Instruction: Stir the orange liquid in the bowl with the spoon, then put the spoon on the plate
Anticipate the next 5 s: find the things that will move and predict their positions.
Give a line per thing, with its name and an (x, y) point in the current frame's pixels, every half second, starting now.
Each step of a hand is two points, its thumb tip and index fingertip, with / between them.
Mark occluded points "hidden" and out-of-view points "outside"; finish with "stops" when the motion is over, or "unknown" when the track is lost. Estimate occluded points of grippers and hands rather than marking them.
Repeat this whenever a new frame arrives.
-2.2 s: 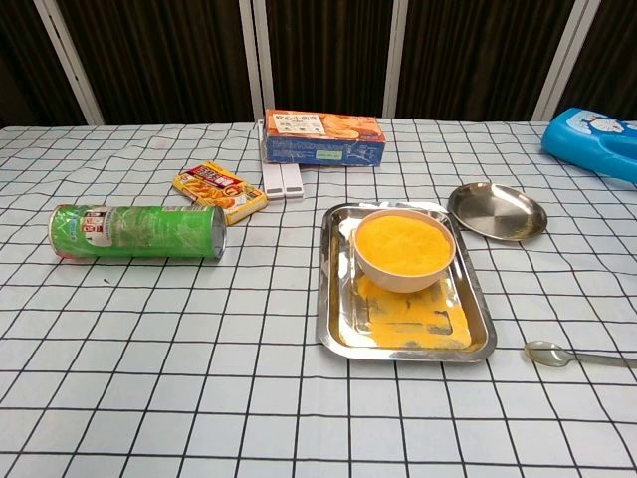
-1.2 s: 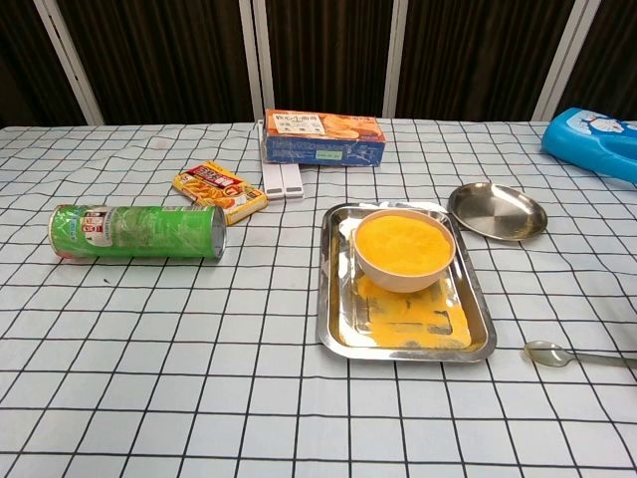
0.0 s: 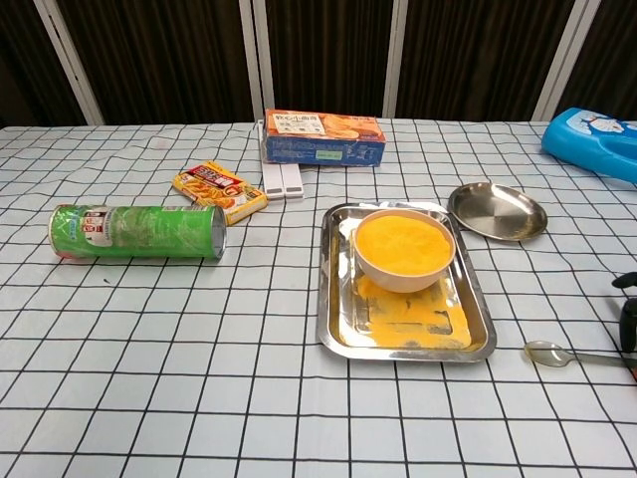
metal spoon: (581, 356) (581, 357) (580, 356) (578, 342) (563, 267) (516, 179) (458, 214) (442, 237) (441, 239) (439, 244) (446, 247)
right robot hand: (633, 370)/(627, 350) (625, 372)/(624, 361) (624, 362)/(628, 351) (622, 342)/(632, 334) (604, 295)/(621, 287) (555, 202)/(571, 194) (485, 229)/(497, 222) (472, 251)/(483, 243) (473, 252)/(484, 244) (469, 258)/(480, 250) (473, 259)/(462, 195)

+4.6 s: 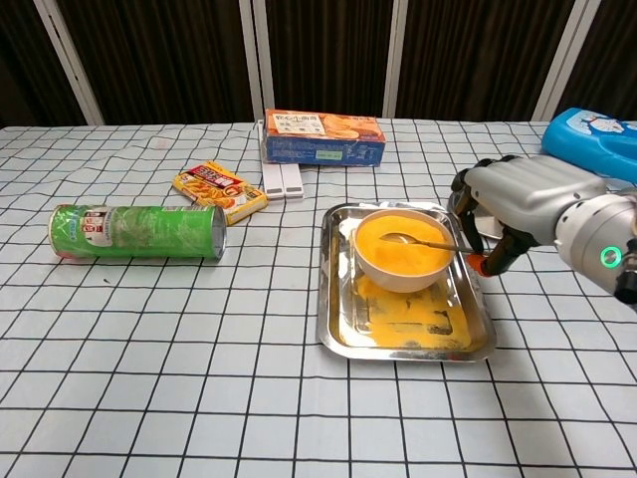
right robot hand: (468, 259)/(479, 251) (475, 259)/(458, 181) (489, 258)/(460, 171) (519, 260)/(480, 162) (509, 256)/(484, 199) (470, 259)/(452, 222) (468, 254)/(458, 232) (472, 250)/(468, 238) stops

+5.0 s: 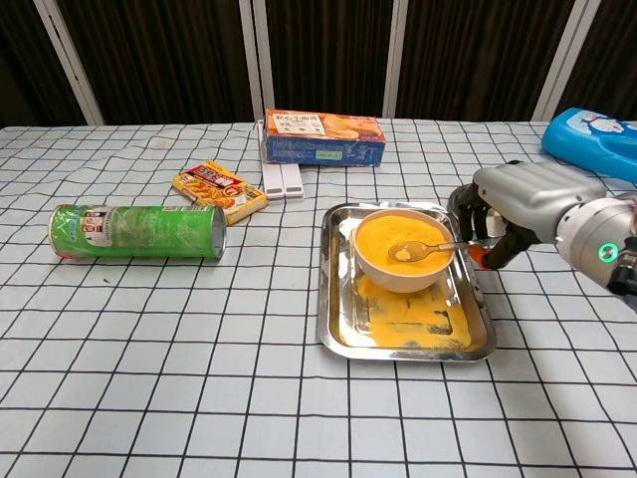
metal spoon: (446, 246) (444, 246) (445, 228) (444, 212) (443, 193) (423, 188) (416, 223) (418, 241) (426, 239) (424, 226) (416, 228)
right robot hand: (469, 249)/(467, 240) (469, 248)/(466, 239) (469, 237)/(467, 237) (470, 219)/(466, 224) (470, 192)/(463, 193) (454, 179)/(445, 176) (436, 209)/(426, 211) (434, 229)/(424, 231) (441, 225)/(432, 228) (440, 211)/(431, 215) (433, 214)/(424, 216)

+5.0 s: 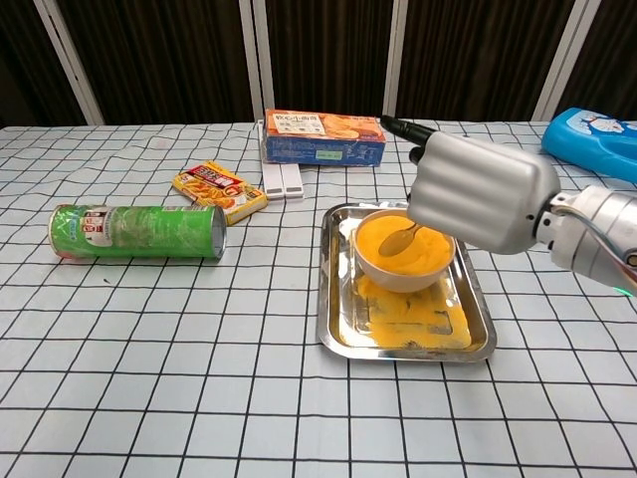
metal spoon: (416, 228) (434, 245) (438, 248) (433, 231) (426, 221) (432, 210) (436, 212) (429, 230) (428, 214) (440, 212) (441, 225)
right robot hand: (433, 214)/(424, 216) (451, 231)/(442, 233) (455, 236)/(445, 238) (449, 218)/(440, 220) (443, 207)/(434, 210) (448, 196)/(439, 198) (451, 200)/(442, 202) (445, 219)/(436, 221) (447, 201)/(437, 204) (457, 198)/(448, 201) (458, 217)/(449, 219)

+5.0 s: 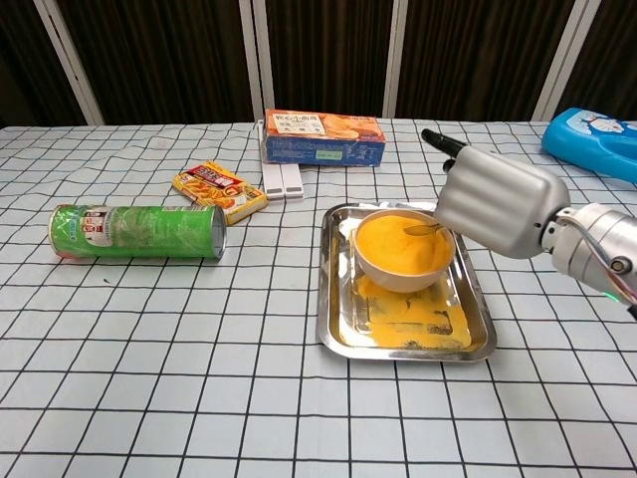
metal spoon: (441, 225) (432, 234) (432, 217) (428, 229) (437, 237) (446, 239) (442, 225) (440, 209) (452, 221) (446, 226) (437, 217)
right robot hand: (458, 217)/(449, 219) (449, 225)/(440, 227) (453, 209)/(443, 209) (449, 221)/(439, 221) (457, 229)/(447, 229) (466, 230)/(456, 231) (463, 216)/(453, 217) (464, 200)/(455, 199) (476, 211)/(466, 210) (472, 216)/(462, 215) (466, 208)/(456, 207)

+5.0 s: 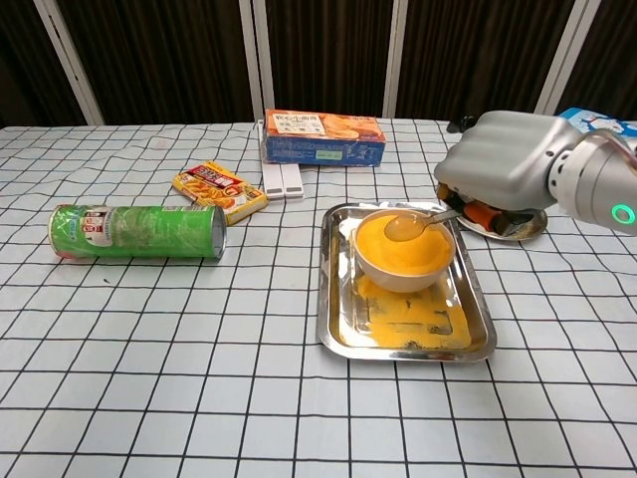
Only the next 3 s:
metal spoon: (437, 217) (446, 217) (481, 176) (511, 177) (522, 202) (522, 210) (522, 210)
right robot hand: (466, 208)/(456, 207) (475, 209)/(466, 209) (512, 169)/(505, 169) (543, 174)/(537, 172) (555, 199)/(530, 174) (558, 199)/(514, 146) (608, 193)/(559, 116)

